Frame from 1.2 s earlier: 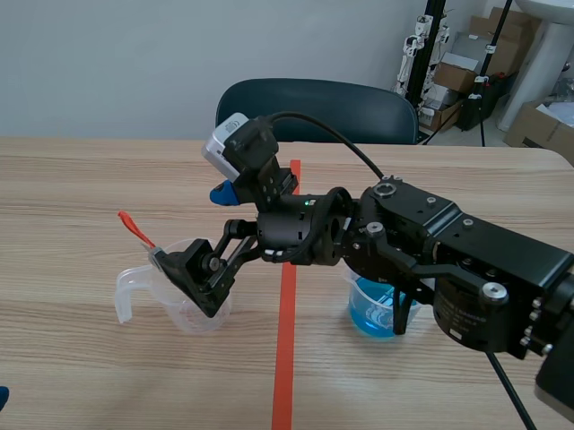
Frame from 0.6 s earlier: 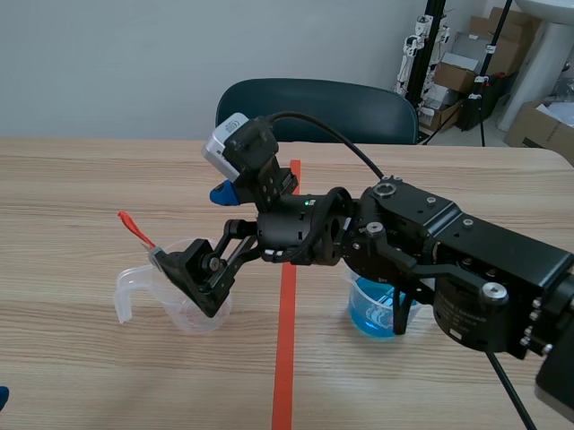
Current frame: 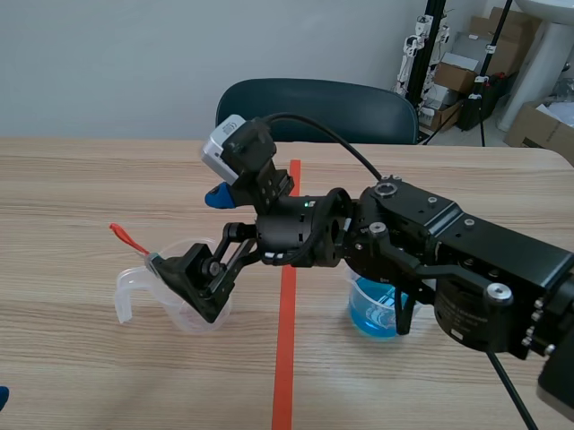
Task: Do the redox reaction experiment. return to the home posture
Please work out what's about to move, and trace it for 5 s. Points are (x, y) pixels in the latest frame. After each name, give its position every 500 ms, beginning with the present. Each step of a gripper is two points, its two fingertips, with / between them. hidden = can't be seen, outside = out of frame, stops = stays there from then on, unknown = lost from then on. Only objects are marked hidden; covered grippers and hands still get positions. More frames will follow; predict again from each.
clear empty measuring cup: (184, 287) (174, 301) (169, 324) (164, 347) (161, 361) stops
gray metal strip with red tab: (166, 275) (133, 336) (140, 361) (147, 387) (151, 402) stops
robot's left gripper: (9, 402)/outside outside outside outside outside outside/(21, 213) outside/(30, 199) (22, 103)/(84, 209) (90, 126)/(150, 232) (90, 119)/(151, 226) (90, 119)/(151, 225)
robot's right gripper: (154, 251)/(210, 199) (160, 221)/(217, 165) (178, 191)/(236, 128) (272, 127)/(319, 72) (360, 116)/(397, 62) (421, 112)/(462, 63) (492, 132)/(557, 90) (493, 133)/(568, 94) (467, 136)/(557, 81) (480, 157)/outside (485, 164)/outside

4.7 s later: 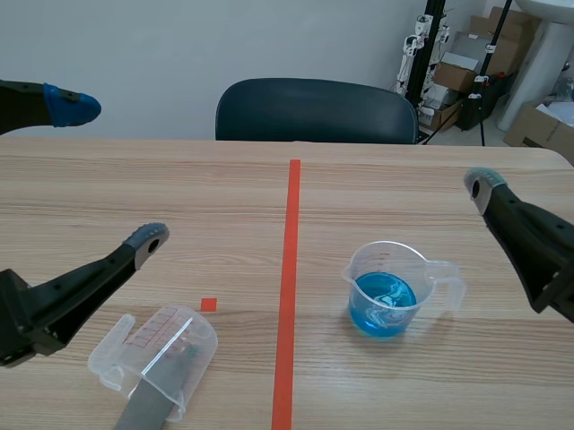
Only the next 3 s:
robot's right gripper: (486, 159)/outside (485, 164)/outside (485, 164)/outside (484, 169)/outside (483, 172)/outside (480, 179)/outside (480, 179)/outside

